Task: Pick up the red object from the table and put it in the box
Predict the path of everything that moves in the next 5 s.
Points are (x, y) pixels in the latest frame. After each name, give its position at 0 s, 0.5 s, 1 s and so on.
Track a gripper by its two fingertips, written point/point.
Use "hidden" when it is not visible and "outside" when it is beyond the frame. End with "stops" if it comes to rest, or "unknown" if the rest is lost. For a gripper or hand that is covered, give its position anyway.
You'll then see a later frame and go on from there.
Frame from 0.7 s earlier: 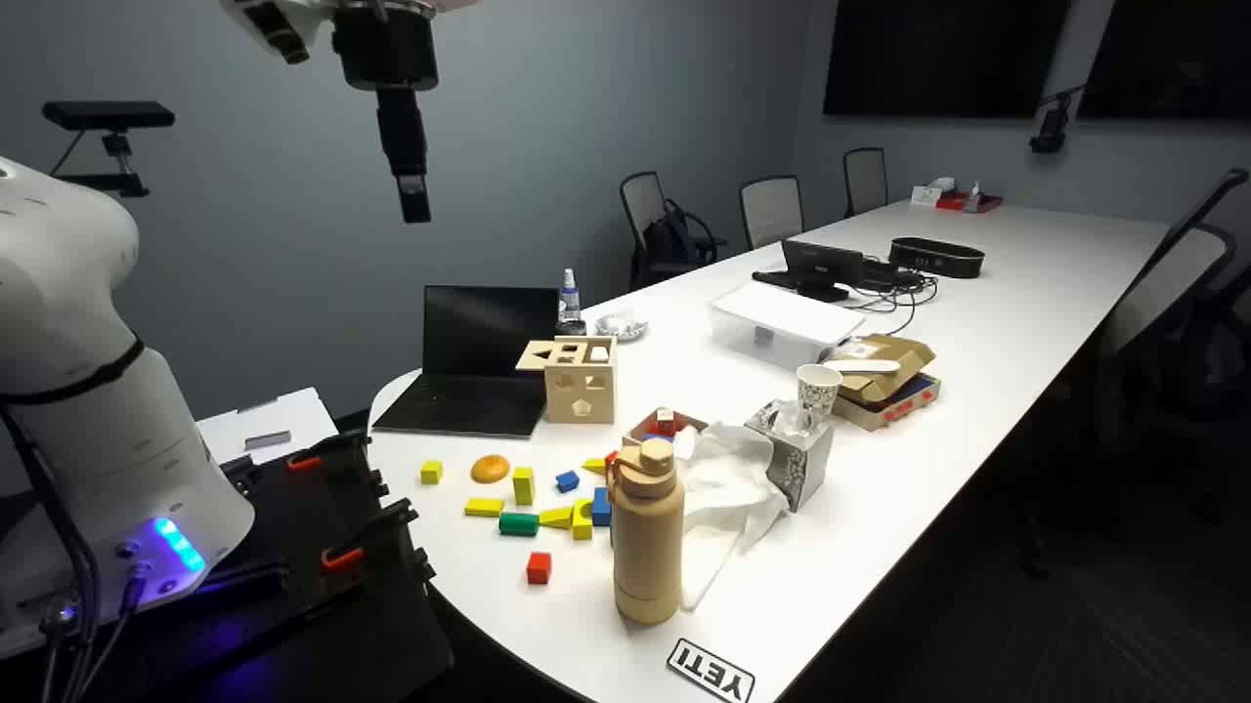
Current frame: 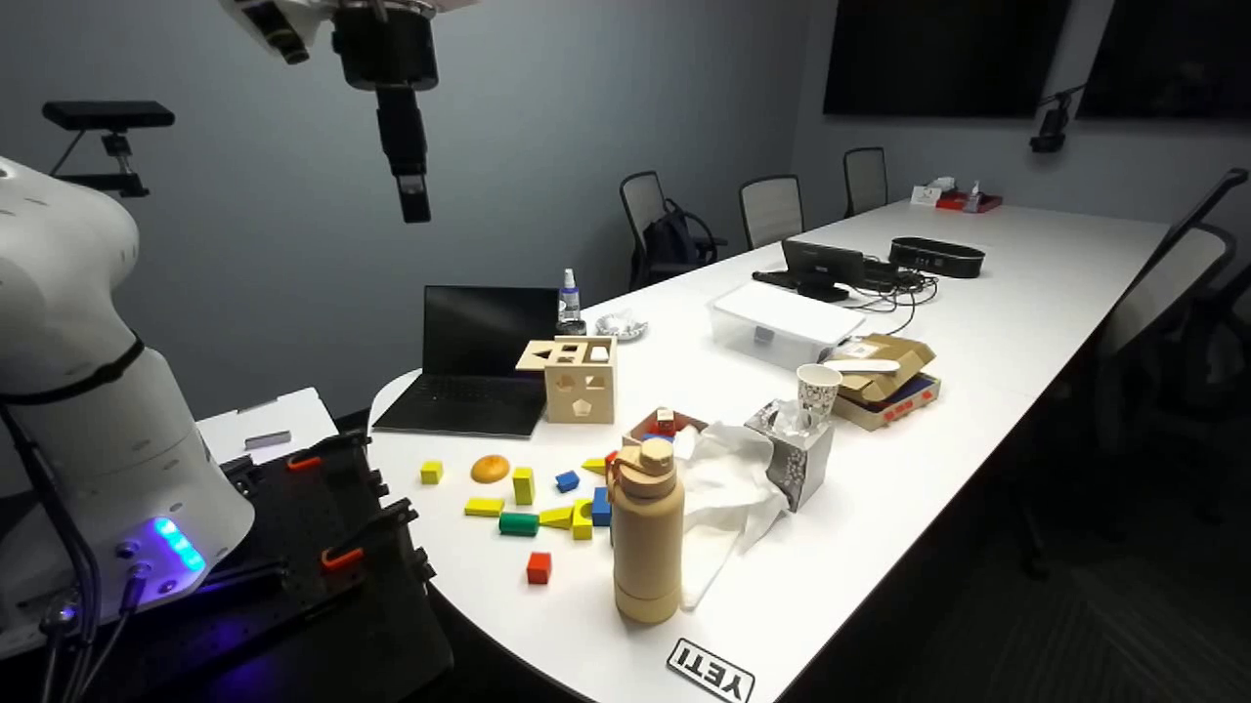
red rectangular block: (614, 471) (614, 471) (614, 471) (614, 471) (614, 471) (614, 471) (614, 471) (614, 471) (609, 459) (601, 438) (593, 417)
gripper: (424, 221)/(420, 217) (455, 237)/(440, 231) (506, 304)/(474, 294) (544, 376)/(511, 361) (579, 418)/(545, 404) (597, 442)/(566, 424) (615, 449)/(583, 431) (628, 464)/(594, 445) (631, 465)/(607, 452) (617, 473)/(605, 466) (606, 429)/(592, 424)

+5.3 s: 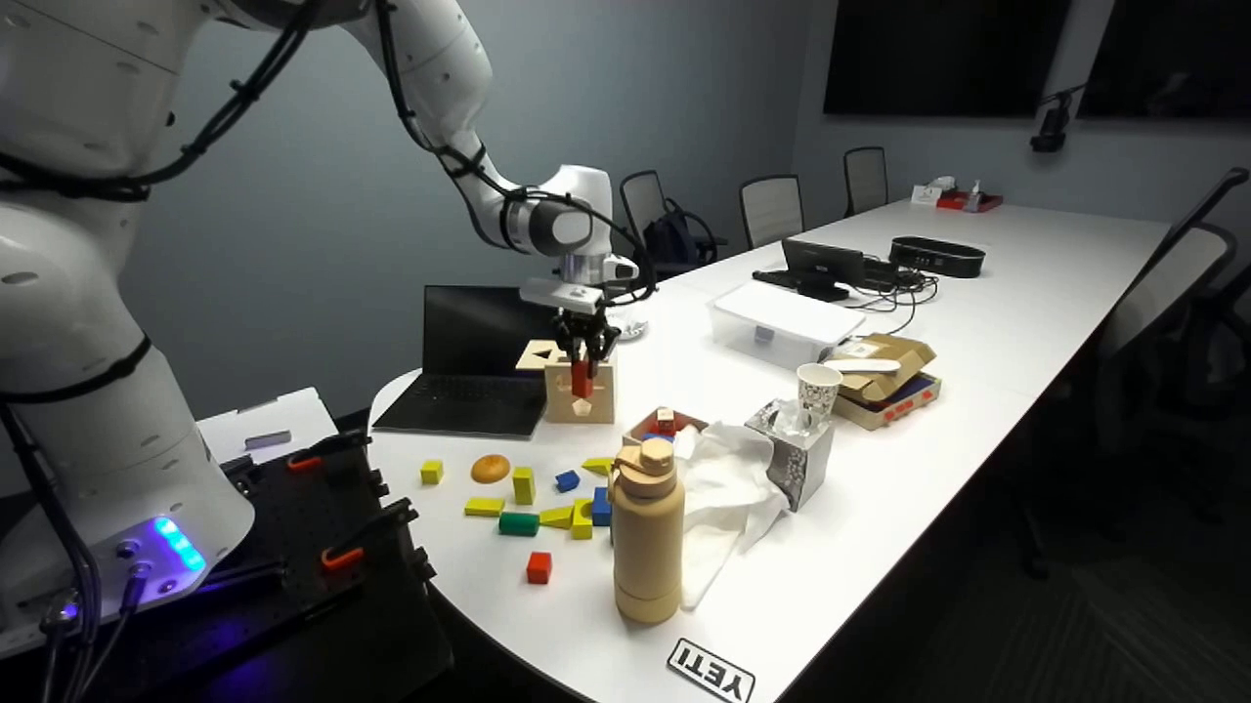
red rectangular block: (581, 377) (543, 324) (538, 324) (546, 326) (555, 327) (562, 329) (566, 333) stops
gripper: (593, 378)/(578, 374) (551, 323)/(536, 322) (547, 318)/(532, 319) (557, 322)/(542, 323) (565, 321)/(551, 323) (571, 321)/(557, 324) (576, 324)/(562, 326) (576, 328)/(563, 330) stops

